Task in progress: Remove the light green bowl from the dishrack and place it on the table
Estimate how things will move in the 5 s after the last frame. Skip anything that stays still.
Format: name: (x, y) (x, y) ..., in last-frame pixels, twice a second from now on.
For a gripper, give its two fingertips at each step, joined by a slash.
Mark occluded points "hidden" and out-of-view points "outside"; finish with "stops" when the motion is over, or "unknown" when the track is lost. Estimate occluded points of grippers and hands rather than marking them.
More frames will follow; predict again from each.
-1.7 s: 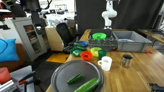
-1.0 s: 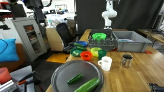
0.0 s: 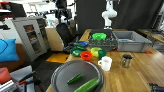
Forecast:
light green bowl: (99, 37) (99, 37) (99, 37) (99, 37) (99, 37) (99, 37) (99, 37) (99, 37) (99, 37) (101, 37) (103, 36)
gripper: (69, 24)/(61, 24) (69, 24)/(61, 23) (80, 21)/(72, 23) (87, 24)/(79, 25) (87, 23)/(80, 25) (90, 25)/(82, 27) (94, 30)/(87, 32) (98, 34)/(91, 35) (99, 36)/(93, 37) (98, 38)/(95, 38) (97, 37)/(97, 37)

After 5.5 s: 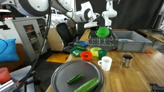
light green bowl: (102, 32) (103, 26) (106, 26) (108, 31) (100, 42) (96, 47) (101, 52) (109, 64) (113, 71) (114, 74) (114, 76)
gripper: (97, 33)/(96, 33) (98, 27)/(97, 27) (101, 26)/(101, 27) (104, 30)/(104, 30) (97, 43)/(97, 43) (94, 43)/(94, 43) (102, 47)/(102, 47) (111, 58)/(111, 58) (116, 67)/(116, 66) (117, 68)/(117, 68) (115, 71)/(116, 71)

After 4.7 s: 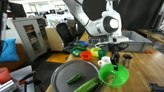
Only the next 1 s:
gripper: (116, 70)/(116, 70) (115, 70)/(116, 69) (116, 59)/(118, 56)

